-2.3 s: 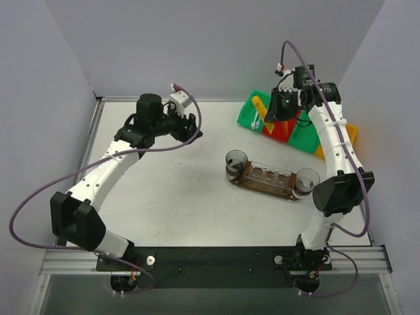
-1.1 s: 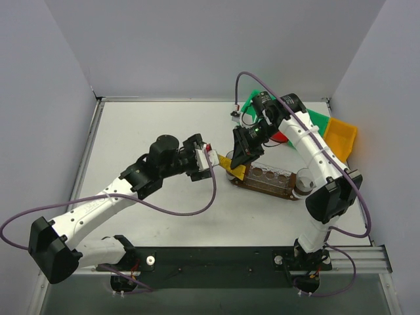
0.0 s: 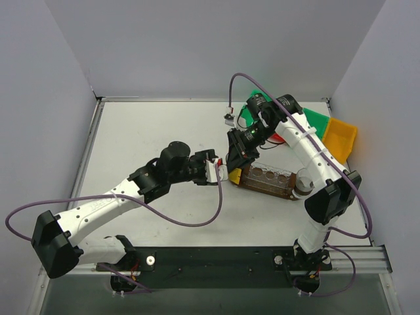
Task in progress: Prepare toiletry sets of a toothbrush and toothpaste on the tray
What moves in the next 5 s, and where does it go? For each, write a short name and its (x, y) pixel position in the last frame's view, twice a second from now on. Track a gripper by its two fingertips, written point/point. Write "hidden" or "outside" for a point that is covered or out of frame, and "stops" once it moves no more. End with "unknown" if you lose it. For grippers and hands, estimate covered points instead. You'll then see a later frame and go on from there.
yellow toothpaste tube: (226, 172) (228, 169) (227, 164) (226, 159) (227, 160) (231, 156) (235, 151) (279, 152) (287, 165) (287, 170) (287, 171)
left gripper: (222, 166)/(223, 174) (222, 164)/(223, 172) (220, 161)/(222, 169) (218, 157)/(220, 166) (218, 157)/(220, 166) (216, 152)/(221, 166) (213, 145)/(222, 165) (188, 133)/(189, 145) (183, 131)/(184, 143) stops
right gripper: (228, 173)/(232, 170) (227, 167)/(233, 165) (230, 162)/(236, 158) (234, 156)/(238, 151) (230, 156)/(234, 152) (234, 153)/(238, 150) (241, 150)/(244, 147) (283, 153)/(285, 149) (290, 163)/(292, 162) (289, 167)/(293, 168) (288, 167)/(292, 168)

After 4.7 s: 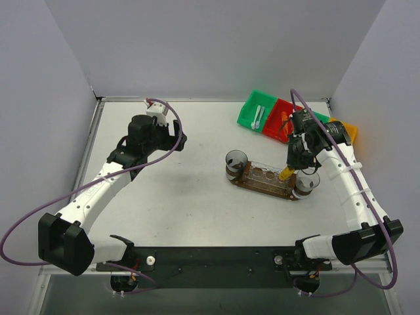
right gripper: (289, 167)/(293, 169) (287, 166)/(291, 167) (287, 165)/(291, 167) (288, 159)/(292, 160) (288, 165)/(292, 166) (287, 165)/(291, 166) (285, 166)/(289, 167) (283, 166)/(287, 168) (282, 168)/(286, 169) (281, 169)/(285, 170) (278, 170)/(289, 171)

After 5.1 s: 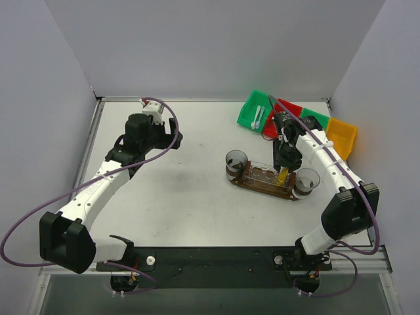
orange toothpaste tube: hidden hidden hidden (285, 123) (285, 123) (285, 123) (285, 123) (285, 123) (286, 120) (287, 106) (272, 106)
left gripper: (178, 131)/(180, 142) (178, 131)/(180, 142) (177, 127)/(179, 139) (171, 117)/(173, 128) (170, 115)/(172, 125) (169, 112)/(171, 122) (168, 112)/(171, 121) (168, 112)/(171, 121) (167, 111)/(170, 121) (172, 110)/(173, 118) (199, 121)/(192, 129)
right gripper: (276, 170)/(291, 171) (273, 165)/(293, 166) (278, 144)/(295, 146) (280, 124)/(295, 126) (280, 121)/(294, 123) (279, 120)/(292, 121) (277, 126)/(289, 129) (281, 127)/(286, 129) (283, 121)/(288, 122) (285, 107)/(289, 108) (271, 113)/(275, 111)

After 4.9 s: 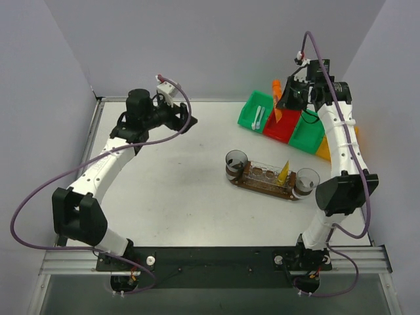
orange toothpaste tube: (277, 100) (249, 140) (242, 166) (238, 178) (236, 181) (235, 181) (232, 171) (223, 157) (222, 155) (222, 155) (230, 150)
left gripper: (196, 119)/(190, 127) (208, 137)/(208, 151) (210, 152)/(220, 176) (218, 159)/(223, 183) (226, 167)/(228, 186) (229, 173)/(229, 183) (225, 168)/(226, 176) (217, 156)/(220, 165) (216, 154)/(219, 163) (216, 154)/(219, 163) (212, 147)/(217, 159)
right gripper: (276, 108)/(280, 106) (251, 145)/(254, 141) (243, 169)/(247, 165) (238, 180)/(242, 176) (235, 181)/(240, 178) (234, 179)/(239, 177) (234, 160)/(243, 164) (233, 147)/(245, 151) (227, 149)/(238, 152) (225, 150)/(233, 153) (234, 146)/(237, 148)

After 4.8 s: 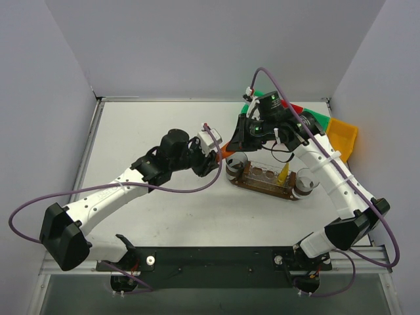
orange toothpaste tube: (224, 153) (243, 144) (263, 151) (271, 158) (272, 161) (273, 164) (274, 167) (273, 168) (271, 169) stops
left gripper: (215, 152)/(219, 163) (205, 135)/(212, 149) (193, 129)/(196, 140) (187, 127)/(188, 136) (185, 127)/(186, 136) (184, 127)/(184, 136) stops
right gripper: (227, 149)/(230, 151) (248, 139)/(252, 142) (267, 147)/(271, 150) (274, 153)/(278, 155) (274, 155)/(278, 157) (274, 157)/(278, 159) (273, 159)/(278, 161) (272, 161)/(276, 163) (270, 163)/(275, 164) (269, 164)/(273, 166) (266, 165)/(276, 166)

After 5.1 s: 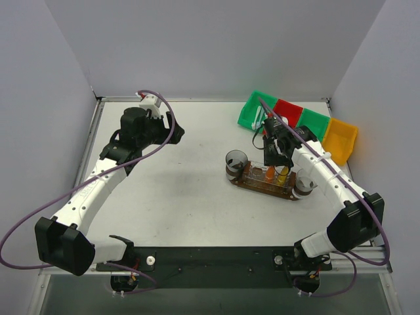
left gripper: (181, 127)/(182, 137) (181, 127)/(182, 137) (180, 126)/(181, 136) (175, 121)/(176, 131) (166, 116)/(168, 125) (165, 113)/(167, 122) (165, 112)/(167, 121) (166, 112)/(168, 121) (167, 112)/(169, 121) (167, 112)/(169, 121) (172, 110)/(173, 120)
right gripper: (266, 165)/(278, 166) (261, 157)/(279, 158) (256, 142)/(273, 143) (251, 129)/(267, 130) (254, 122)/(268, 124) (253, 121)/(266, 123) (254, 122)/(266, 124) (254, 124)/(265, 126) (254, 126)/(264, 128) (256, 126)/(261, 127) (263, 122)/(267, 124)

